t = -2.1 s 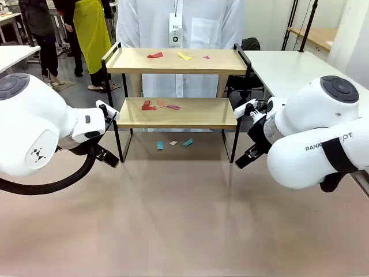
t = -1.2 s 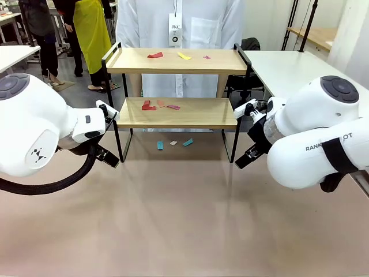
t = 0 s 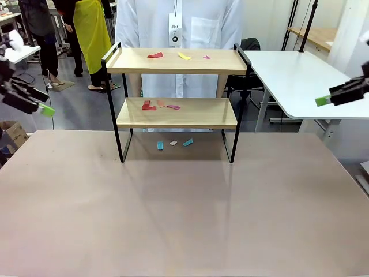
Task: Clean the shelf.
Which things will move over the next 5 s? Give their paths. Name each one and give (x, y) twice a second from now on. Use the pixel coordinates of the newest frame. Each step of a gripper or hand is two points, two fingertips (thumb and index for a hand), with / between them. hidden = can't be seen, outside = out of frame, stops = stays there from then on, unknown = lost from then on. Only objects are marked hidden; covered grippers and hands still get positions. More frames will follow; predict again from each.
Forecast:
turquoise microfiber duster: hidden hidden hidden hidden hidden hidden hidden hidden (107, 79) (96, 68) (99, 65)
hand on the left: outside outside outside outside outside outside outside outside (91, 79)/(99, 90) (79, 73)/(89, 86) (82, 69)/(93, 83)
robot's left gripper: (54, 114)/(49, 99) (48, 118)/(48, 102) (46, 115)/(45, 102) (48, 113)/(49, 101) (44, 106)/(48, 94) (41, 100)/(46, 89) stops
robot's right gripper: (329, 93)/(316, 101) (332, 99)/(321, 108) (334, 98)/(326, 106) (333, 100)/(329, 108) (335, 98)/(331, 106) (335, 95)/(332, 103) stops

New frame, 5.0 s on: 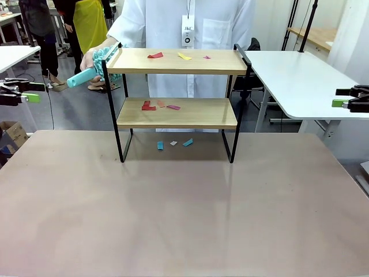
turquoise microfiber duster: (99, 65) (98, 66) (94, 68) (92, 68) stops
hand on the left: (82, 69)/(93, 83) (81, 69)/(92, 83) (76, 72)/(87, 84) (74, 73)/(85, 85) (74, 73)/(85, 85) (74, 74)/(86, 85) (74, 73)/(86, 85) (73, 73)/(85, 85) (74, 71)/(87, 86) (80, 70)/(87, 86) (79, 66)/(84, 86)
robot's left gripper: (40, 99)/(45, 87) (40, 99)/(45, 87) (23, 66)/(25, 59) (36, 34)/(23, 36) (62, 50)/(38, 52) (72, 59)/(47, 59) (81, 67)/(54, 64) (87, 80)/(60, 76) (82, 86)/(72, 84) (76, 87)/(75, 87) (76, 87)/(72, 87)

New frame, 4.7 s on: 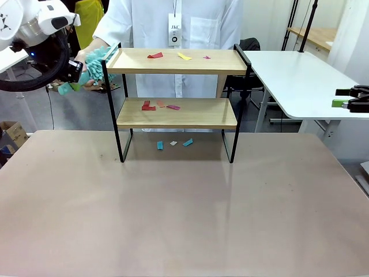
turquoise microfiber duster: (91, 69) (91, 69) (90, 72) (90, 72) (73, 73) (42, 84) (37, 109) (40, 149) stops
hand on the left: (84, 70)/(86, 85) (77, 62)/(82, 86) (117, 106)/(118, 114) outside outside outside outside outside outside outside outside
robot's left gripper: (78, 88)/(72, 87) (75, 87)/(71, 87) (74, 87)/(70, 87) (75, 88)/(70, 87) (60, 86)/(56, 86) outside outside outside stops

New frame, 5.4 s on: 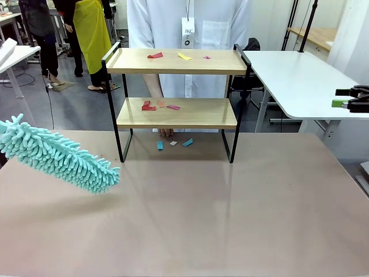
turquoise microfiber duster: (40, 151) (42, 152) (54, 153) (105, 156) (148, 161) (159, 162) (175, 161) (190, 160) (199, 156) (202, 150) (204, 150)
hand on the left: (172, 125)/(172, 134) (172, 125)/(172, 134) (172, 125)/(172, 134) (172, 125)/(172, 135) (171, 122)/(170, 133) (165, 113)/(165, 123) outside outside outside outside outside
robot's left gripper: outside outside outside (33, 151)/(34, 147) (108, 173)/(105, 171) (110, 175)/(108, 172) (146, 176)/(142, 174) (169, 177)/(165, 176) (191, 177)/(187, 177) (197, 172)/(192, 172) (205, 174)/(201, 174)

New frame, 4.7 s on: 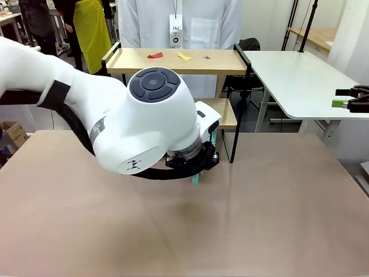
turquoise microfiber duster: (203, 148) (204, 151) (205, 153) (206, 156) (193, 156) (171, 156) (148, 155) (145, 155) (147, 154) (149, 154) (147, 162)
robot's left gripper: (200, 171)/(196, 171) (208, 177)/(203, 177) (213, 186)/(209, 186) (213, 186)/(208, 186) (198, 187)/(194, 188) (175, 184)/(171, 185) (147, 183)/(143, 184) (123, 179)/(118, 179) (127, 180)/(123, 180) (144, 175)/(140, 175) (152, 177)/(148, 176)

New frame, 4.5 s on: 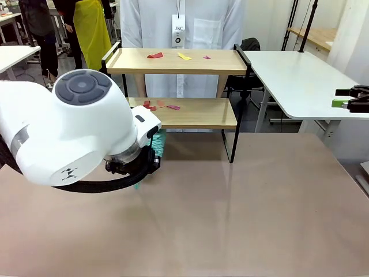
turquoise microfiber duster: (149, 154) (147, 162) (144, 169) (121, 179) (75, 170) (68, 164) (70, 164) (70, 164) (70, 164) (70, 164) (72, 160)
robot's left gripper: (144, 175)/(140, 175) (152, 177)/(148, 176) (126, 178)/(124, 177) (54, 192)/(52, 190) outside outside stops

